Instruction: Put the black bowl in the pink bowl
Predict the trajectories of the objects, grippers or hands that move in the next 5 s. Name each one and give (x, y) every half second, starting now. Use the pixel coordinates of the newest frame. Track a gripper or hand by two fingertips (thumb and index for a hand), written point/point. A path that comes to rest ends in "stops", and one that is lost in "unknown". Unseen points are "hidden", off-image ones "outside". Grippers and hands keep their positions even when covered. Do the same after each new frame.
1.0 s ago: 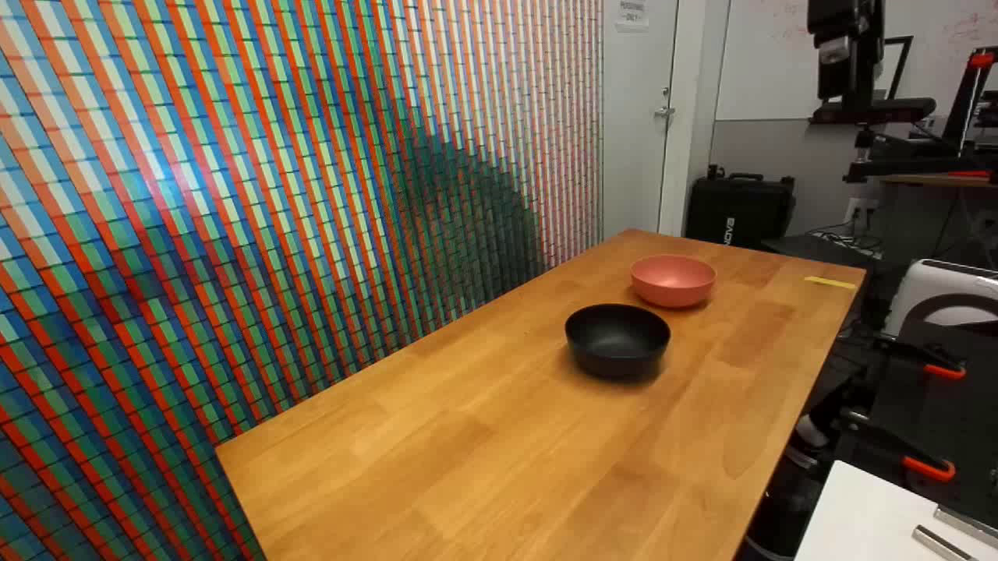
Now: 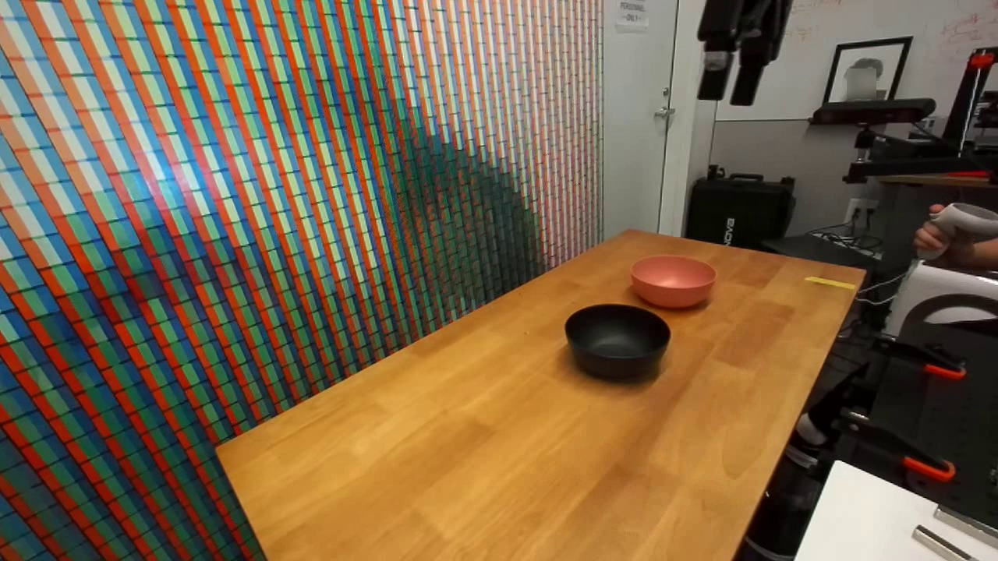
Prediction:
black bowl: (618, 341) (618, 341) (618, 341) (618, 341) (618, 341) (618, 341) (618, 341) (619, 345) (633, 337) (637, 292) (664, 239)
operator's hand: (934, 209)/(920, 232) (937, 260)/(913, 275) (940, 302)/(907, 310) (940, 290)/(914, 301) (940, 278)/(922, 291) (931, 281)/(913, 293) (922, 285)/(901, 298) (919, 283)/(902, 295) (906, 256)/(895, 273) (906, 218)/(895, 235) (916, 218)/(902, 234)
gripper: (738, 104)/(709, 100) (643, 161)/(605, 169) (636, 249)/(601, 273) (632, 256)/(597, 280) (637, 265)/(603, 293) (648, 319)/(617, 354) (639, 355)/(615, 388) (618, 373)/(610, 384) (604, 361)/(602, 364) (599, 316)/(596, 319) (628, 251)/(625, 253)

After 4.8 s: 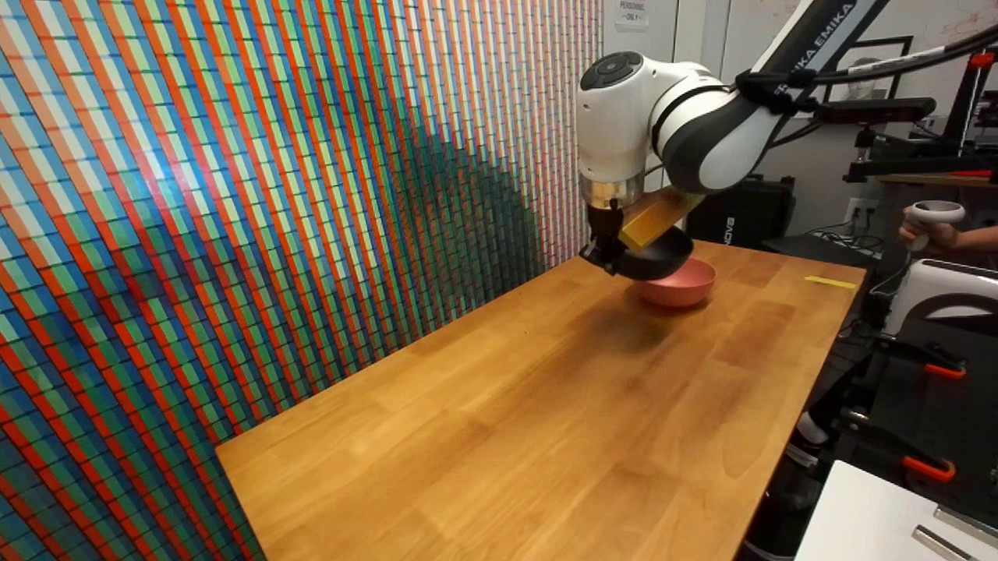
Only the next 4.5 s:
black bowl: (649, 251) (688, 220) (694, 230) (692, 241) (680, 258) (673, 272) stops
operator's hand: (915, 214)/(901, 231) (917, 224)/(903, 239) (889, 234)/(876, 247) (864, 243)/(851, 252) (869, 243)/(855, 254) (872, 236)/(860, 249) (893, 194)/(877, 209) (913, 163)/(894, 177) (924, 148)/(906, 161) (929, 140)/(912, 153)
gripper: (612, 271)/(610, 273) (650, 237)/(647, 239) (668, 240)/(665, 242) (656, 258)/(653, 260) (644, 262)/(641, 264) (653, 257)/(632, 268) (655, 237)/(618, 256) (618, 193)/(582, 212) (611, 172)/(579, 178) (666, 154)/(635, 162)

